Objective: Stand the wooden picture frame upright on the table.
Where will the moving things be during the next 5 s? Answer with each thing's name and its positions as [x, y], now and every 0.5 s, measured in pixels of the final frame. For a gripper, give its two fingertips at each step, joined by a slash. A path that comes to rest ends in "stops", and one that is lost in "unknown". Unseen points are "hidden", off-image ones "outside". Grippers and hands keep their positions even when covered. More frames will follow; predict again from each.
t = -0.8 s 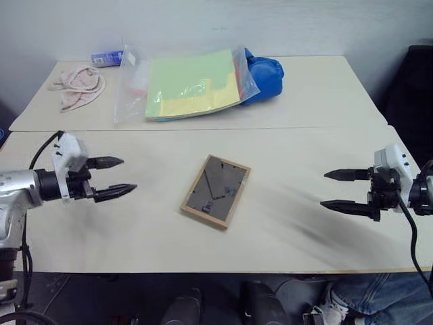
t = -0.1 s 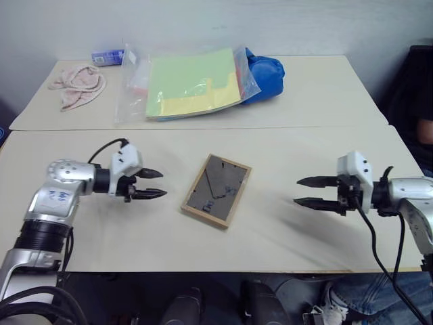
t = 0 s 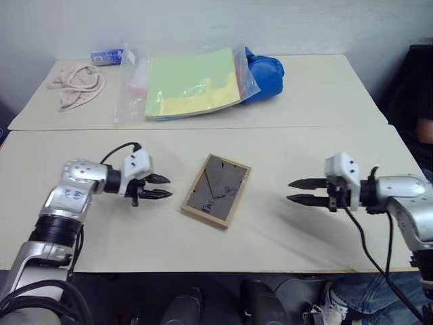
wooden picture frame: [217, 190] [225, 195] [228, 197] [227, 195] [226, 190] [227, 183] [230, 180] [226, 175] [223, 169] [219, 165] [215, 153]
left gripper: [170, 181]/[173, 194] [194, 202]/[195, 207] [201, 211]/[198, 214] [211, 210]/[205, 214] [225, 203]/[221, 208] [220, 198]/[216, 201] [221, 196]/[217, 199] [217, 191]/[213, 194] [200, 182]/[198, 185] [162, 167]/[164, 171] [134, 166]/[137, 179]
right gripper: [288, 185]/[286, 197] [263, 184]/[262, 189] [255, 193]/[255, 195] [254, 204]/[254, 206] [254, 200]/[253, 205] [250, 174]/[247, 191] [238, 163]/[234, 192] [258, 155]/[254, 189] [255, 143]/[255, 169] [243, 143]/[245, 158] [237, 139]/[238, 155]

